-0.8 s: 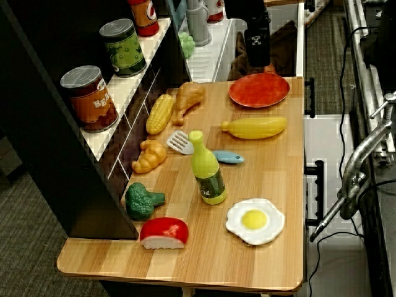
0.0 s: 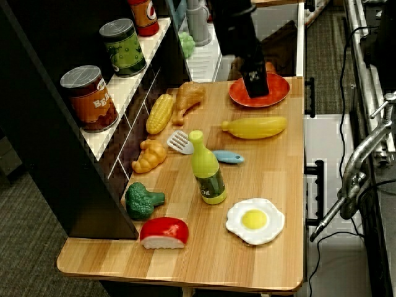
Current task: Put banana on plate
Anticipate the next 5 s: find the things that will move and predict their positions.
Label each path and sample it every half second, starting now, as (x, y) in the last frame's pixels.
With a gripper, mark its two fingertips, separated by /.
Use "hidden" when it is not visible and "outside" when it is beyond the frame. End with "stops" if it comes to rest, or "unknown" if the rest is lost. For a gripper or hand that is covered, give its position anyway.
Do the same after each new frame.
yellow toy banana: (256, 127) (256, 127) (256, 127) (256, 127) (255, 127) (254, 127) (253, 126) (263, 108) (280, 77) (290, 52) (275, 54)
black robot gripper: (259, 96)/(254, 72) (271, 103)/(266, 78) (284, 110)/(277, 85) (282, 115)/(276, 90) (273, 121)/(268, 97) (269, 127)/(263, 107) (264, 134)/(259, 116) (272, 118)/(266, 102) (288, 88)/(281, 72) (297, 64)/(290, 48) (281, 66)/(275, 50)

